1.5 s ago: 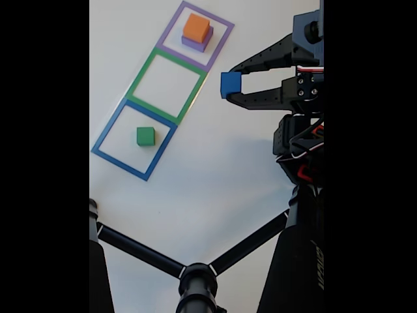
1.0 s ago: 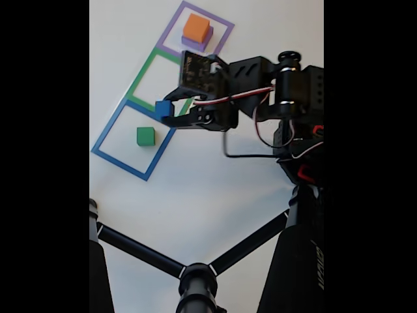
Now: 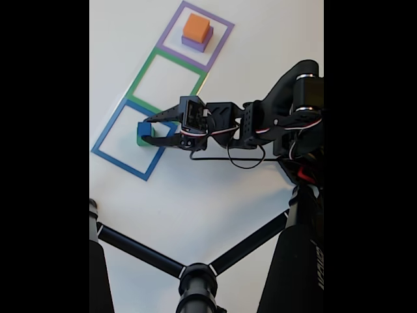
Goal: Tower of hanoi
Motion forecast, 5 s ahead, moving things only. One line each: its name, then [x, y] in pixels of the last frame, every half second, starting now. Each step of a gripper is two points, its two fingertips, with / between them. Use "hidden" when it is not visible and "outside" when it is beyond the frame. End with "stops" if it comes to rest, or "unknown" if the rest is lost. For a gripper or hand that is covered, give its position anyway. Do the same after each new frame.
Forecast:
black robot gripper: [145, 121]/[143, 138] [144, 122]/[142, 140] [144, 124]/[142, 142] [143, 125]/[141, 147] [137, 103]/[133, 131] [158, 64]/[154, 75] [238, 22]/[233, 31] [274, 3]/[267, 11] [266, 2]/[252, 12] [241, 7]/[211, 29] [226, 10]/[190, 39]

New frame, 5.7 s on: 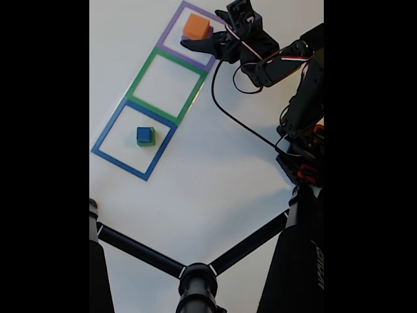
orange cube: [196, 28] [196, 28] [196, 28] [195, 27] [191, 23] [188, 19] [202, 28] [215, 37] [215, 48] [194, 61] [174, 74]
black robot gripper: [216, 12]/[181, 42] [208, 14]/[175, 46] [206, 17]/[179, 42] [205, 19]/[183, 37] [203, 18]/[182, 34] [201, 11]/[179, 30] [214, 16]/[193, 42] [227, 21]/[206, 53] [226, 30]/[207, 65] [205, 46]/[188, 76] [185, 63]/[169, 88]

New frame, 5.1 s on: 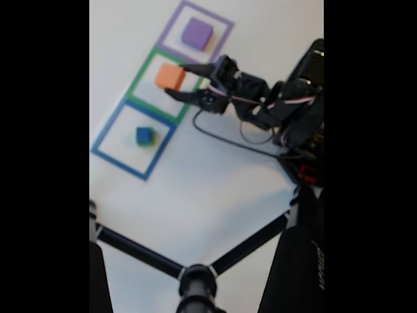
orange cube: [170, 77] [171, 84] stops
black robot gripper: [180, 66]/[165, 90] [180, 73]/[166, 95] [178, 75]/[165, 97] [178, 71]/[164, 95] [179, 65]/[163, 93] [174, 49]/[168, 60] [204, 53]/[202, 63] [230, 69]/[229, 80] [217, 80]/[215, 97] [173, 86]/[167, 114] [154, 97]/[148, 130]

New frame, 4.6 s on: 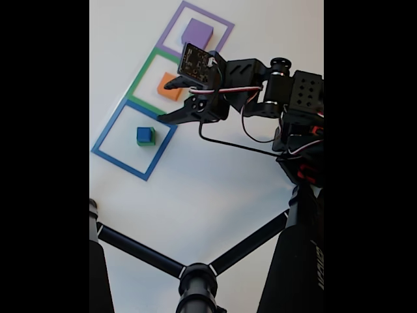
small blue cube: [145, 135] [145, 135] [145, 135] [145, 135] [145, 135] [145, 135] [145, 134] [145, 134] [141, 128] [146, 114] [189, 67]
black robot gripper: [164, 87]/[158, 118] [151, 99]/[146, 133] [153, 104]/[148, 139] [147, 112]/[143, 147] [143, 119]/[140, 153] [142, 122]/[140, 152] [141, 123]/[139, 147] [139, 124]/[137, 142] [135, 118]/[133, 135] [141, 103]/[138, 121] [187, 55]/[179, 76]

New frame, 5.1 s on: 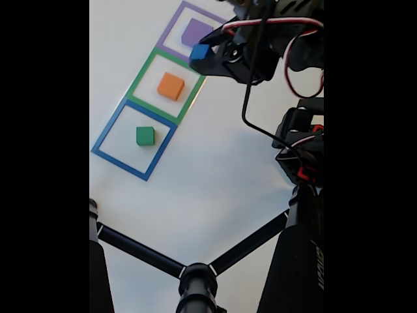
small blue cube: [200, 54] [212, 36] [215, 22] [214, 13] [205, 16] [201, 23] [199, 28] stops
black robot gripper: [199, 42]/[190, 64] [213, 25]/[202, 44] [218, 13]/[205, 28] [218, 5]/[205, 16] [210, 9]/[196, 19] [206, 16]/[193, 25] [203, 21]/[191, 31] [202, 23]/[185, 36] [205, 21]/[192, 33] [209, 19]/[201, 28] [232, 45]/[228, 54]

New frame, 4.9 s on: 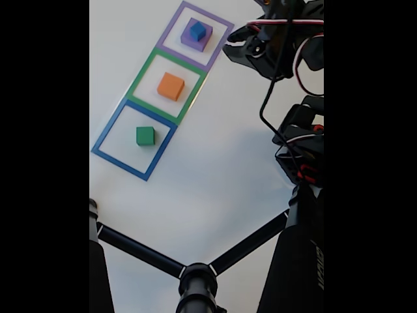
green cube: [145, 136] [145, 136] [145, 136] [145, 136] [145, 136] [145, 136] [145, 136] [145, 136] [145, 135] [147, 129] [153, 113]
black robot gripper: [228, 39]/[223, 48] [241, 61]/[239, 71] [206, 77]/[201, 101] [169, 94]/[165, 133] [156, 105]/[152, 149] [152, 110]/[148, 151] [147, 114]/[144, 155] [142, 119]/[140, 159] [143, 121]/[140, 151] [146, 116]/[142, 141] [152, 100]/[147, 126]

